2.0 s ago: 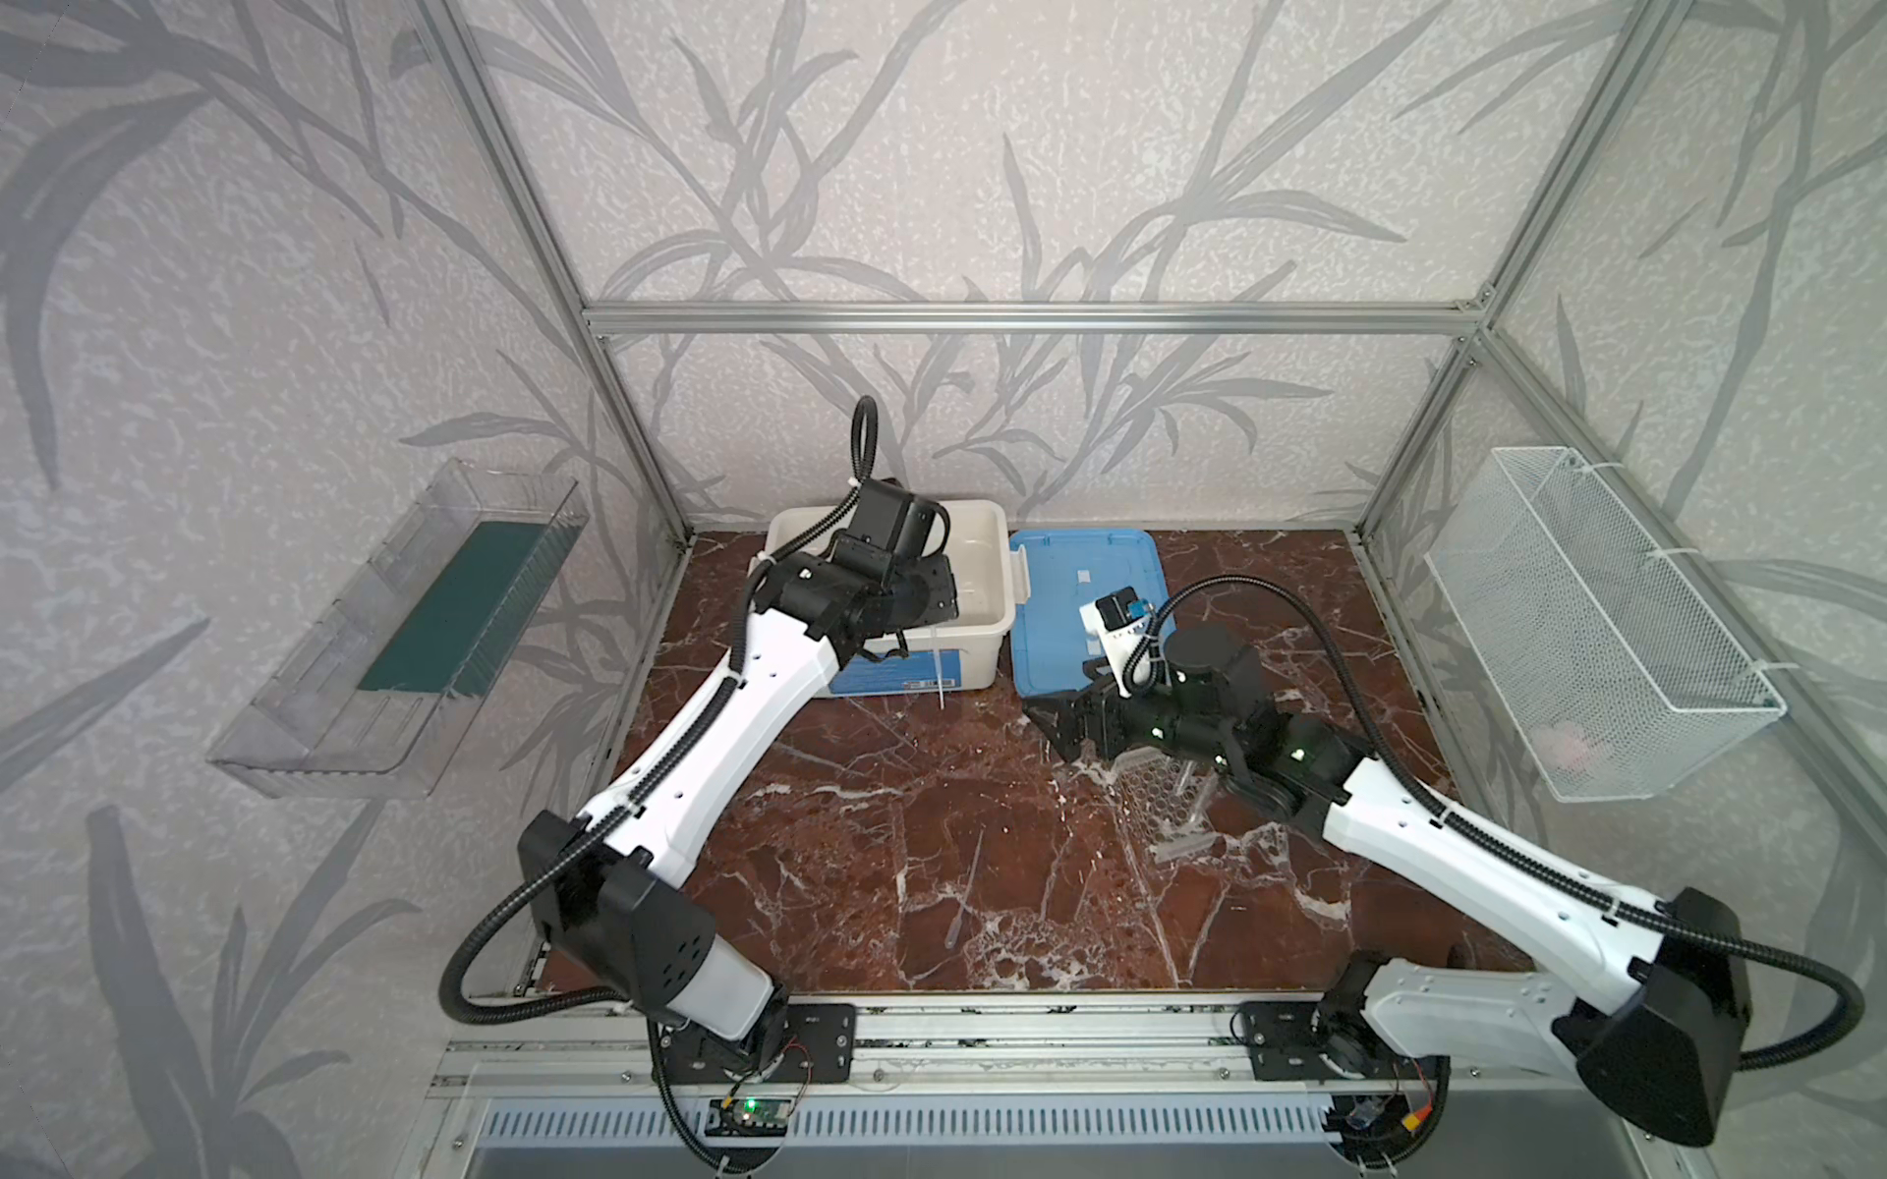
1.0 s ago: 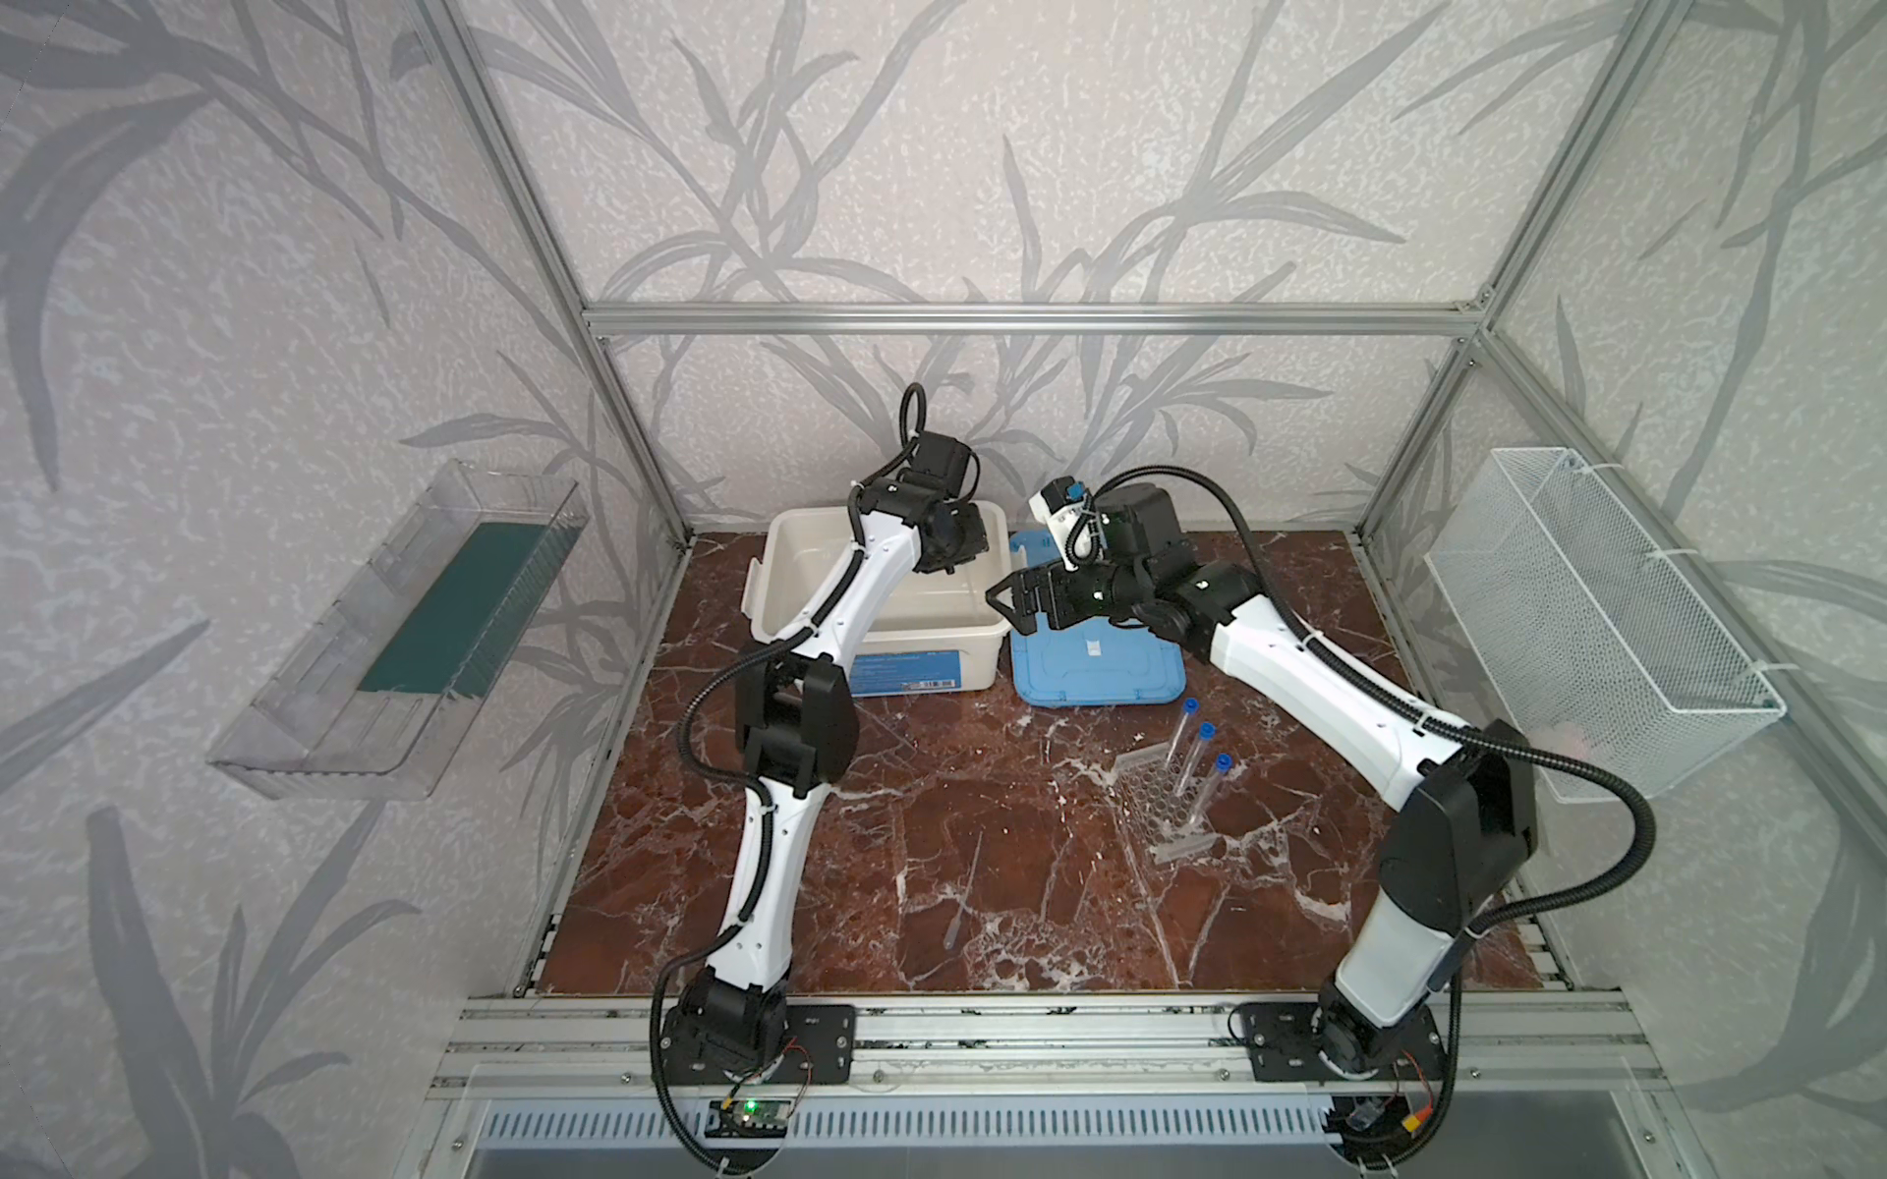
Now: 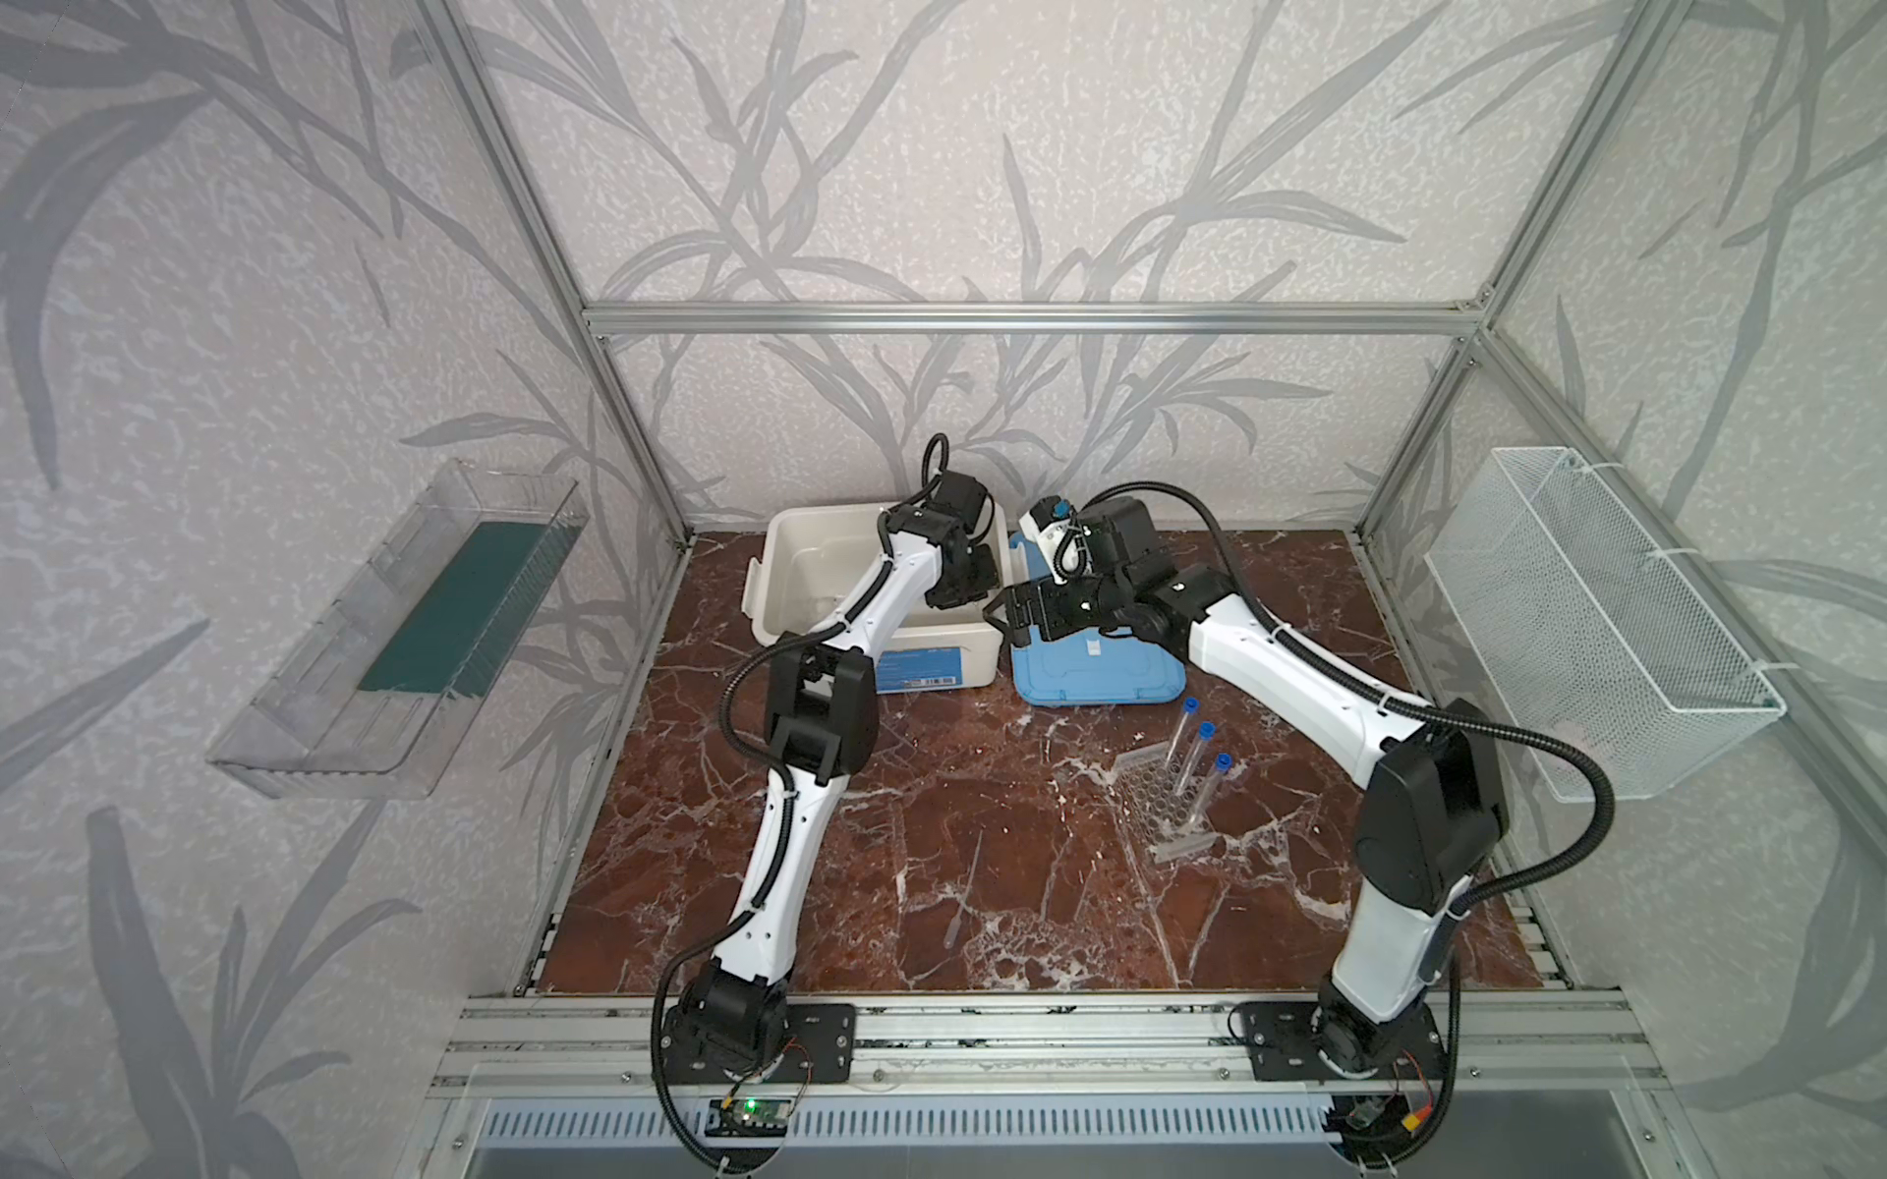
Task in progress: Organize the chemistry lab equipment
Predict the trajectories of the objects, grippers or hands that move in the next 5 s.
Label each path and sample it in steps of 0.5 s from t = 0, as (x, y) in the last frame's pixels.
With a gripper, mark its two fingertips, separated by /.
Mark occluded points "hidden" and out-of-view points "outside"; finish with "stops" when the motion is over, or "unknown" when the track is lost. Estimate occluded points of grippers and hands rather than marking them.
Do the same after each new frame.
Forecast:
thin metal spatula: (967, 890) (967, 890) (967, 890) (967, 890) (967, 890) (967, 890) (967, 890) hidden hidden hidden (940, 660)
robot's left gripper: (973, 595)/(982, 592) (968, 601)/(987, 595) (948, 578)/(992, 565) (921, 523)/(991, 503) (916, 692)/(990, 692) (915, 864)/(978, 868) (925, 929)/(962, 932) (930, 928)/(948, 931) (943, 918)/(950, 919) (984, 779)/(992, 780) (969, 604)/(976, 604)
robot's right gripper: (986, 613)/(1043, 594) (989, 621)/(1046, 602) (994, 615)/(1051, 595) (1034, 603)/(1094, 574) (1070, 766)/(1115, 711) (1065, 875)/(1105, 812) (1065, 897)/(1108, 837) (1068, 886)/(1116, 828) (1070, 874)/(1119, 817) (1059, 807)/(1113, 749) (1046, 671)/(1101, 629)

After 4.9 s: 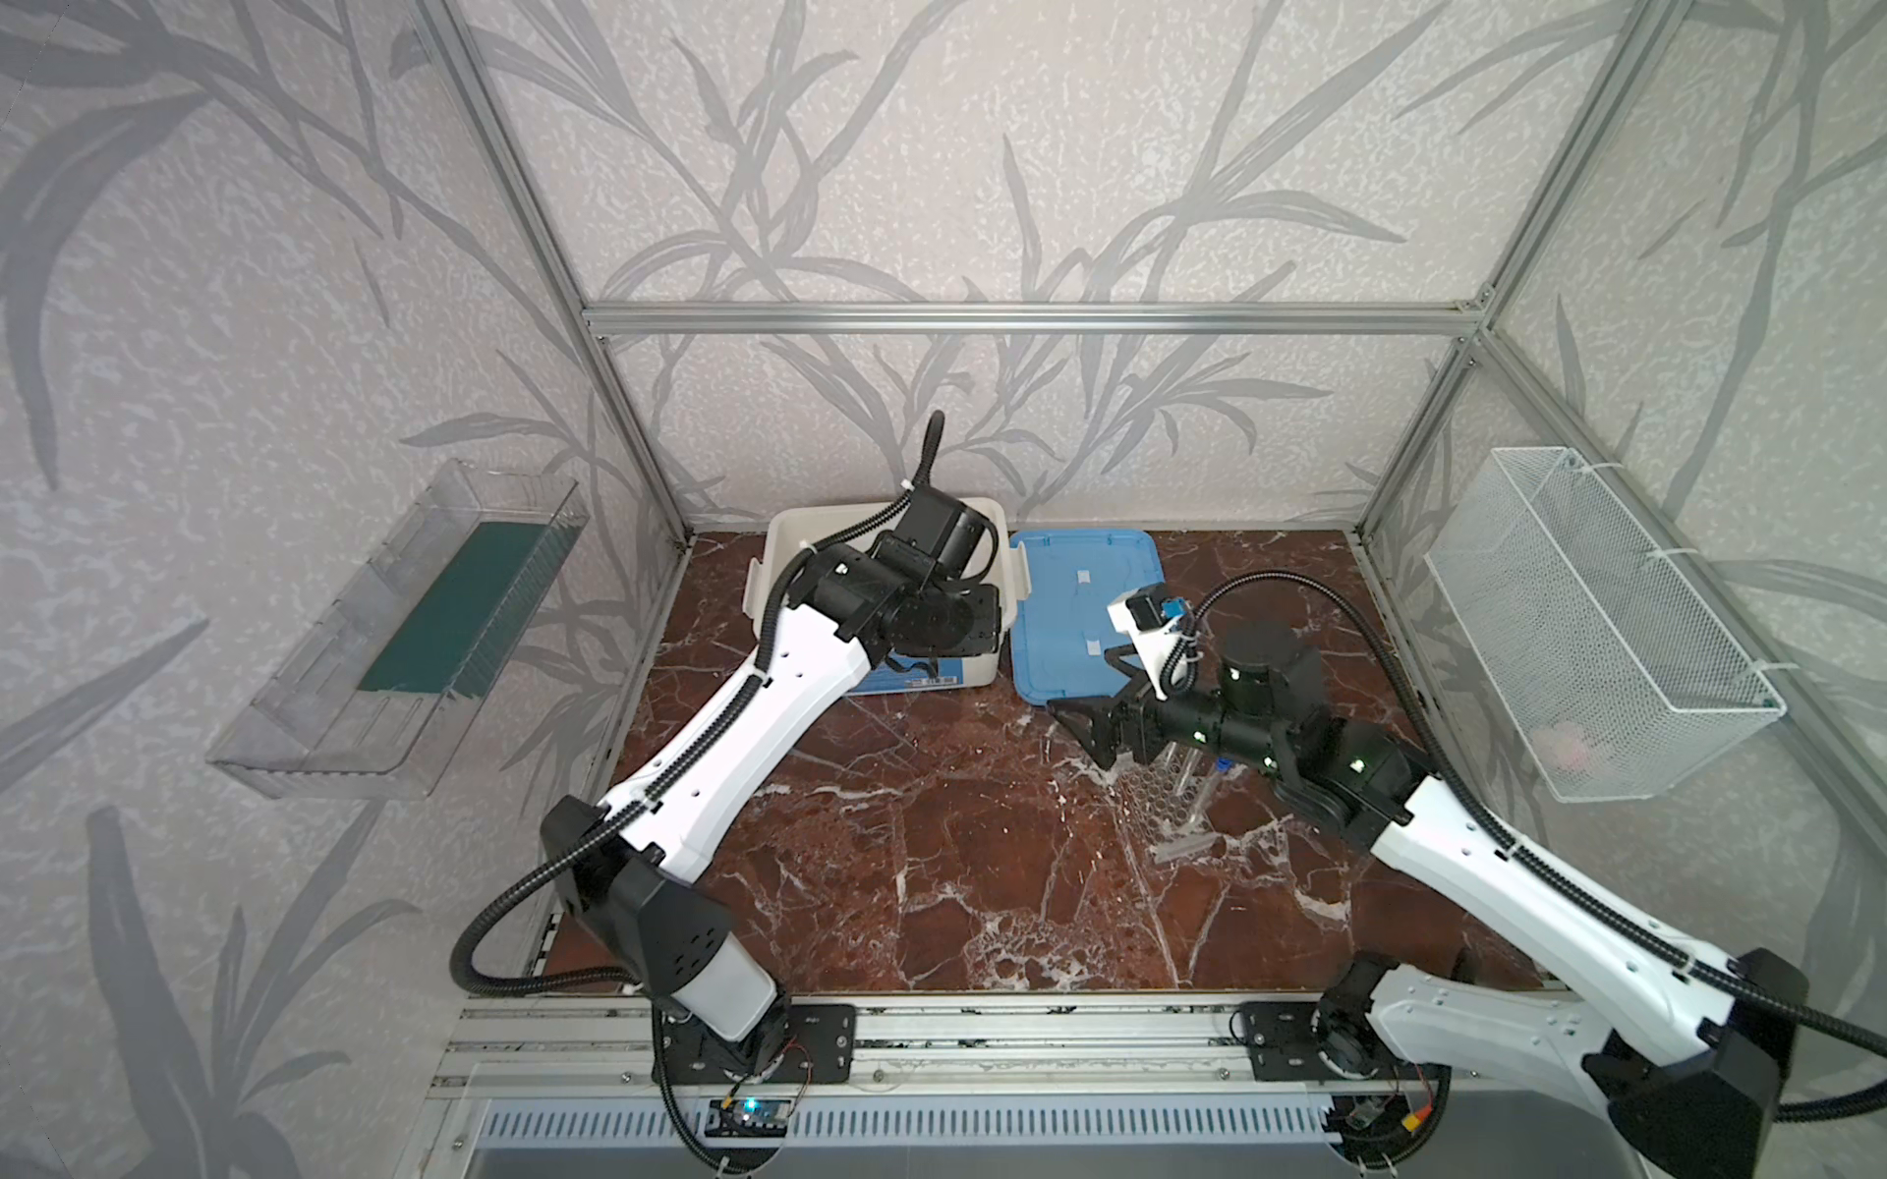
robot's left gripper: (975, 629)/(983, 629) (963, 540)/(970, 539) (952, 557)/(957, 556) (978, 615)/(983, 614) (979, 619)/(991, 616) (971, 632)/(996, 625) (952, 618)/(997, 605) (931, 561)/(997, 538) (987, 653)/(1052, 636) (1014, 699)/(1072, 675) (1038, 713)/(1095, 690)
robot's right gripper: (1050, 704)/(1104, 657) (1006, 599)/(1059, 575) (987, 595)/(1041, 575) (987, 612)/(1039, 594) (986, 612)/(1039, 595) (989, 614)/(1043, 597) (998, 615)/(1052, 597) (1062, 586)/(1123, 573) (1151, 590)/(1214, 593) (1156, 615)/(1189, 614) (1165, 638)/(1181, 637)

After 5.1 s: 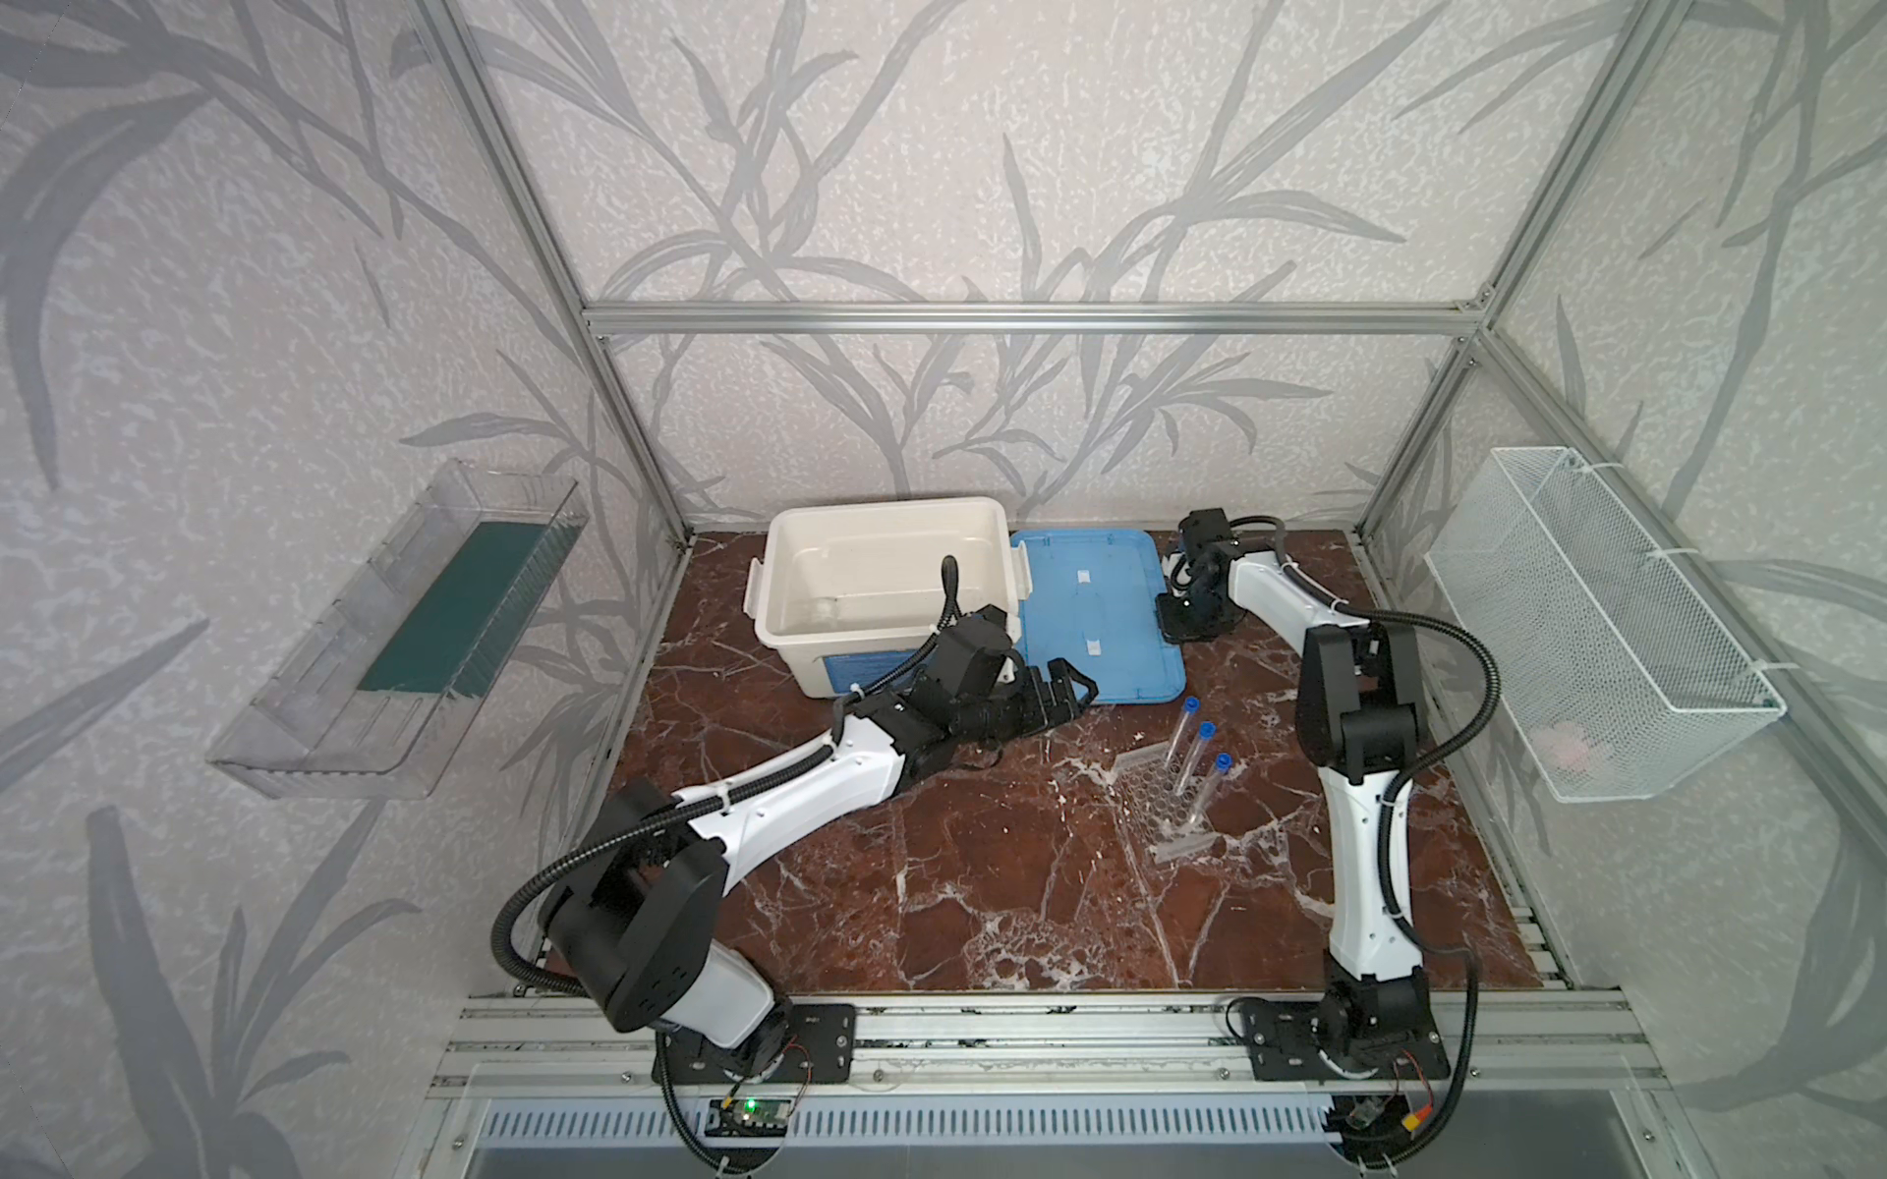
blue plastic lid: (1097, 616) (1102, 621) (1116, 620) (1140, 589) (1158, 556) (1164, 507) (1160, 489) (1145, 506) (1130, 512) (1092, 517) (1056, 523)
robot's left gripper: (1038, 713)/(1095, 690) (1040, 715)/(1096, 692) (1034, 720)/(1092, 698) (1038, 708)/(1095, 686) (1045, 692)/(1102, 677) (1052, 654)/(1105, 653) (1029, 598)/(1078, 604) (1027, 601)/(1058, 602) (1038, 608)/(1049, 608) (971, 597)/(983, 600) (939, 596)/(951, 605)
robot's right gripper: (1166, 637)/(1180, 636) (1170, 630)/(1174, 629) (1189, 633)/(1192, 633) (1227, 596)/(1230, 596) (1252, 552)/(1255, 552) (1278, 519)/(1282, 520) (1265, 540)/(1268, 541) (1245, 557)/(1248, 558) (1222, 565)/(1225, 566) (1188, 551)/(1239, 573) (1189, 465)/(1227, 498)

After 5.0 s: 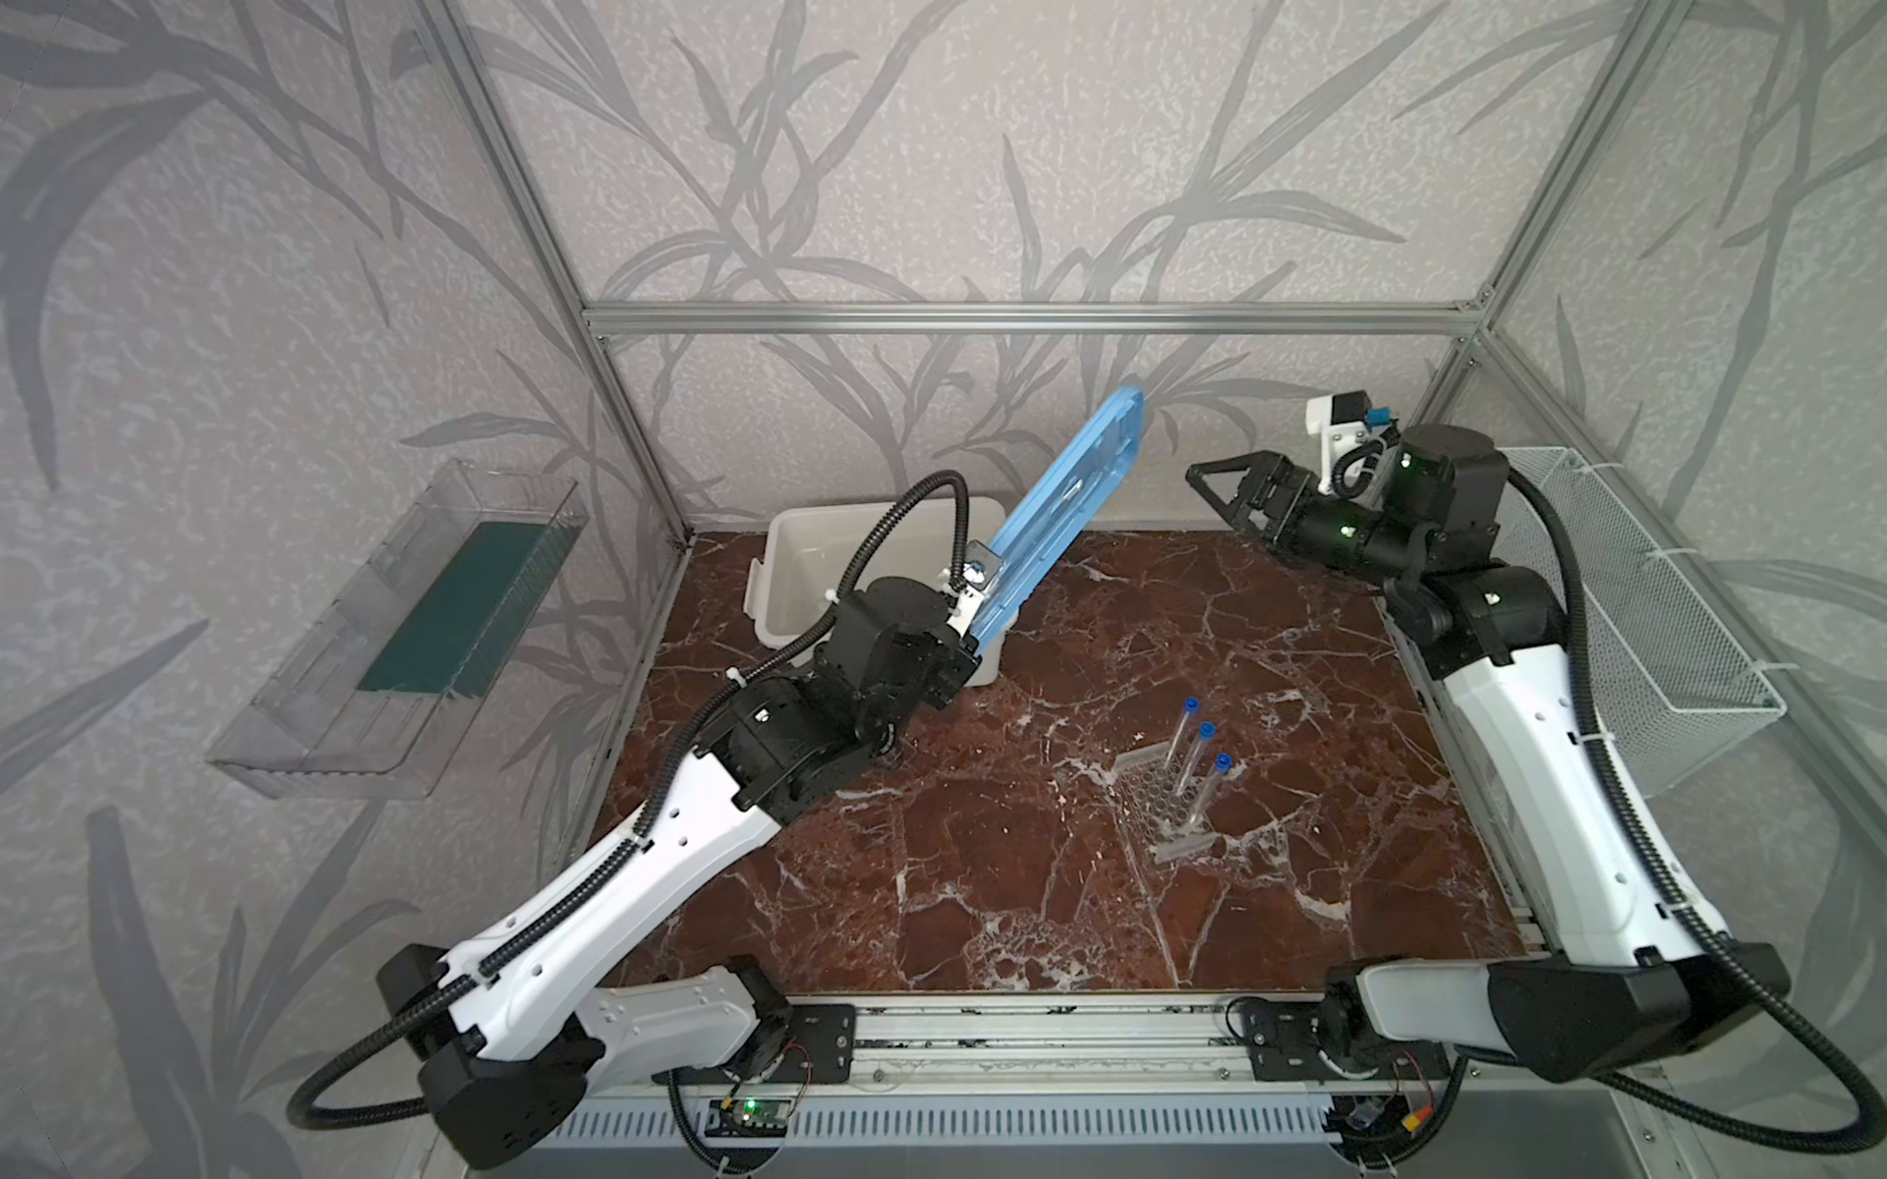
blue plastic lid: (1056, 522) (1056, 539) (1014, 560) (992, 575) (968, 603) (956, 587) (966, 568) (944, 570) (929, 577) stops
robot's left gripper: (942, 597)/(954, 606) (941, 609)/(950, 619) (941, 616)/(948, 626) (940, 630)/(946, 639) (959, 655)/(980, 676) (933, 656)/(985, 681) (839, 642)/(901, 629) (797, 615)/(855, 591) (788, 606)/(848, 585) (768, 594)/(825, 573) (764, 577)/(820, 559)
robot's right gripper: (1188, 472)/(1228, 505) (1135, 440)/(1173, 474) (1111, 462)/(1138, 490) (1095, 487)/(1108, 503) (1076, 507)/(1083, 520) (1069, 507)/(1074, 517) (1085, 511)/(1089, 521) (1053, 529)/(1058, 542) (1033, 561)/(1047, 580) (1008, 570)/(1044, 589) (1020, 592)/(1067, 591)

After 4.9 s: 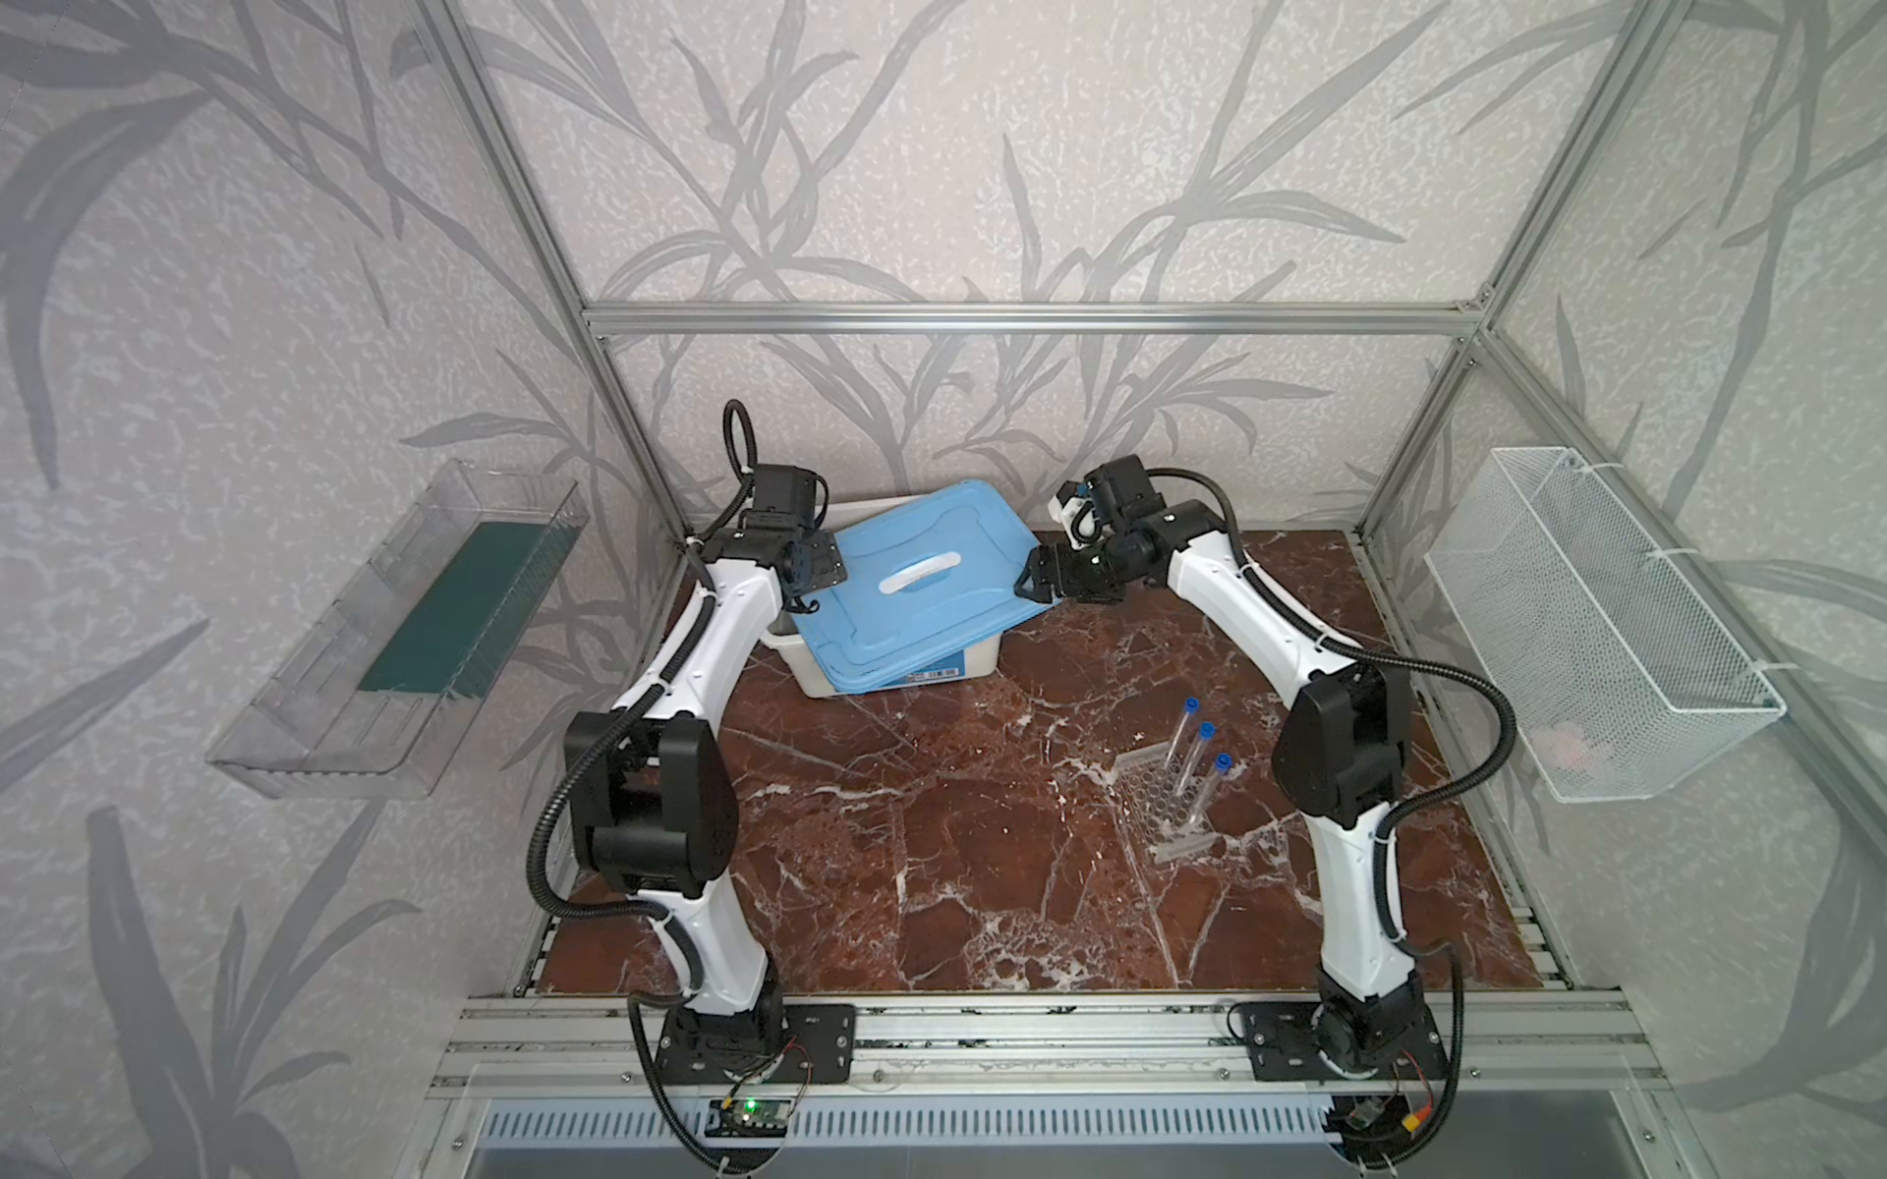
blue plastic lid: (920, 584) (908, 587) (896, 585) (883, 581) (875, 574) stops
robot's left gripper: (764, 581)/(820, 563) (765, 571)/(820, 552) (748, 562)/(814, 540) (743, 561)/(809, 537) (739, 557)/(805, 532) (752, 539)/(814, 515) (748, 539)/(810, 515) (745, 544)/(809, 518) (734, 545)/(799, 519) (723, 561)/(791, 537) (737, 585)/(794, 561)
robot's right gripper: (1018, 589)/(1066, 591) (1006, 602)/(1048, 602) (996, 596)/(1038, 601) (980, 588)/(1019, 599) (953, 582)/(997, 593) (952, 597)/(1004, 605) (988, 608)/(1036, 605) (983, 627)/(1022, 606) (963, 609)/(999, 587) (943, 593)/(982, 580) (941, 590)/(980, 579)

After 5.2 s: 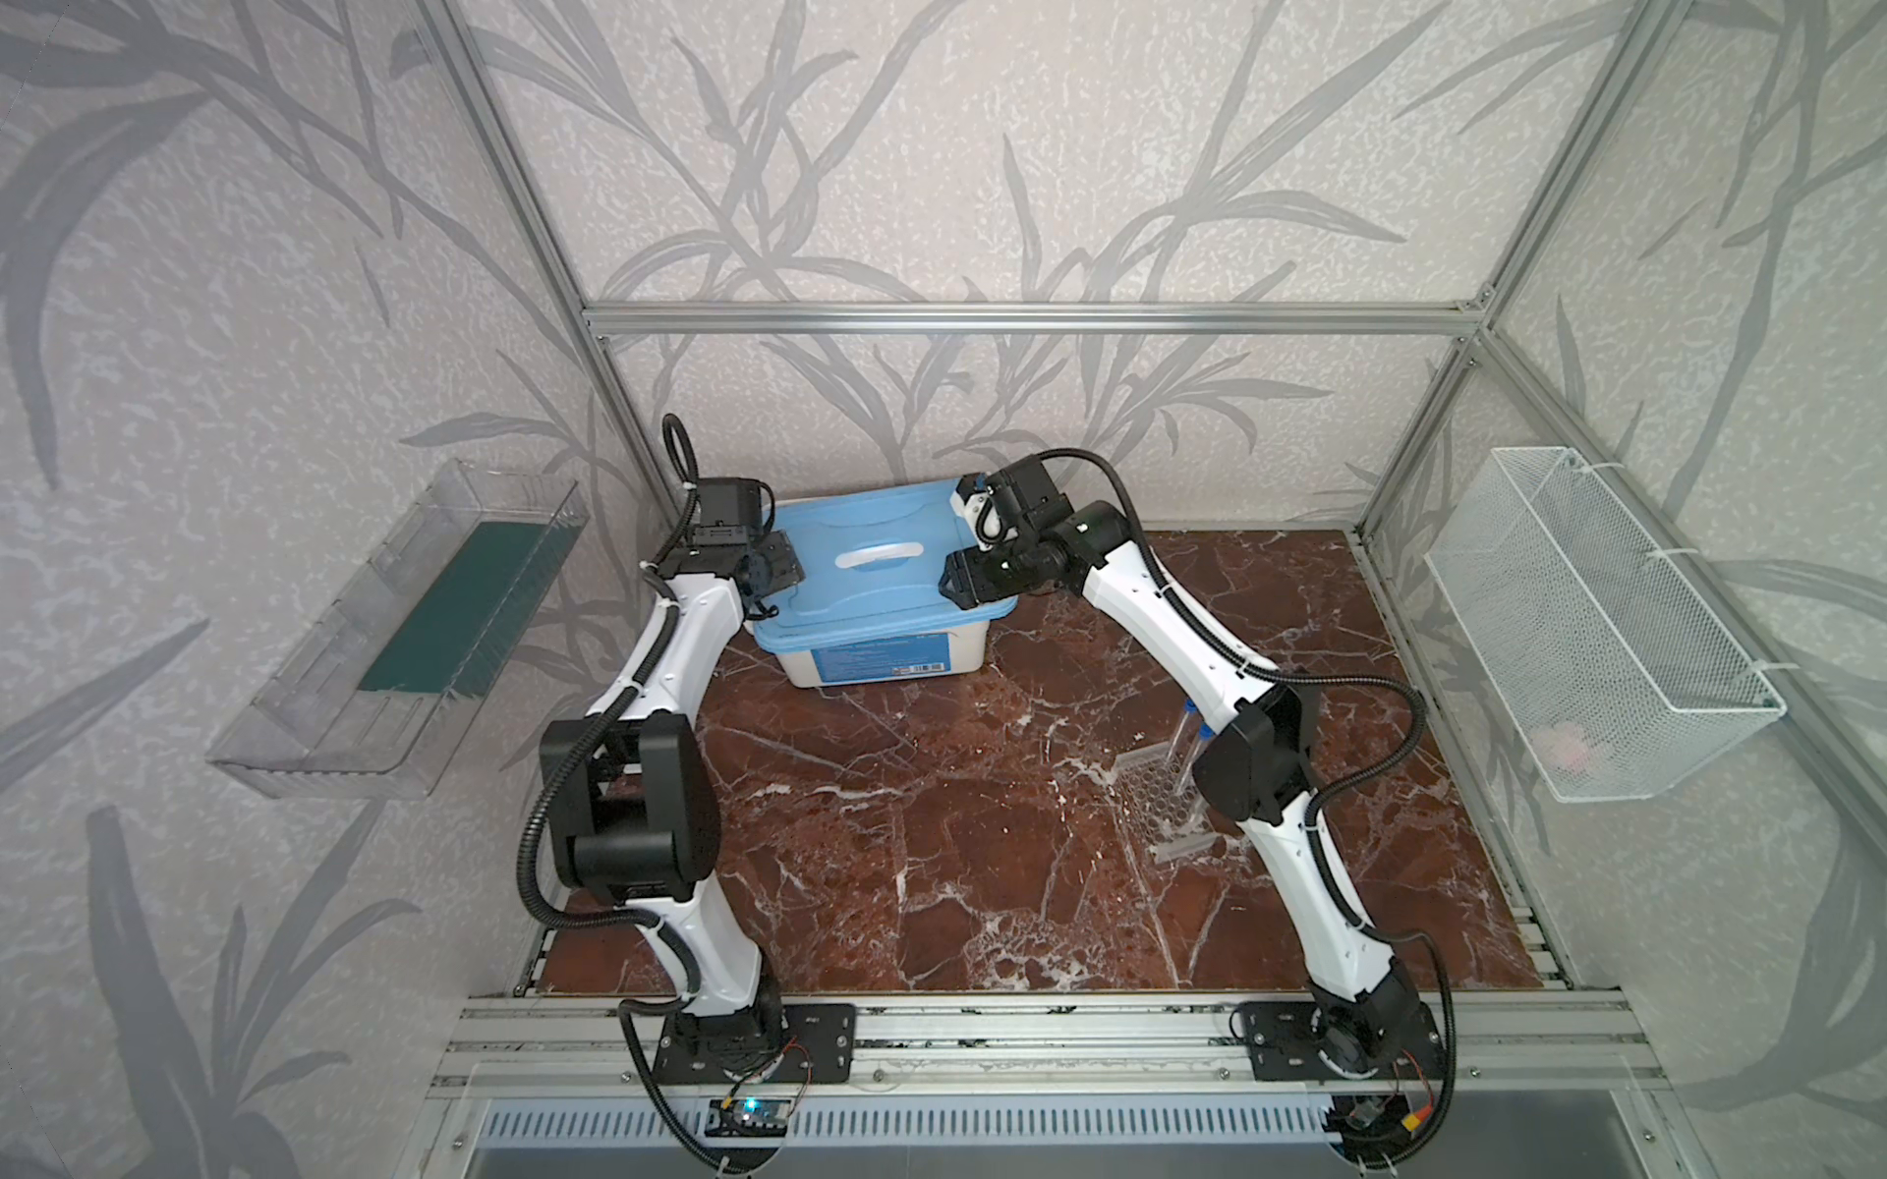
blue plastic lid: (879, 566) (873, 563) (864, 560) (881, 560) (907, 567) (923, 572) (929, 572) stops
white plastic storage bin: (876, 587) (876, 587) (873, 587) (885, 587) (910, 594) (926, 601) (932, 601) stops
robot's left gripper: (733, 582)/(781, 562) (729, 555)/(757, 543) (722, 550)/(761, 535) (755, 553)/(792, 536) (788, 564)/(824, 547) (768, 586)/(830, 556) (797, 573)/(832, 556) (824, 568)/(851, 565) stops
robot's right gripper: (939, 590)/(977, 580) (980, 578)/(1018, 572) (980, 570)/(1015, 570) (989, 578)/(1012, 579) (1021, 591)/(1042, 591) (1038, 595)/(1059, 596) (1040, 597)/(1061, 597) (1046, 596)/(1067, 596) (1037, 588)/(1093, 595) (1025, 585)/(1068, 601) (1011, 594)/(1060, 591)

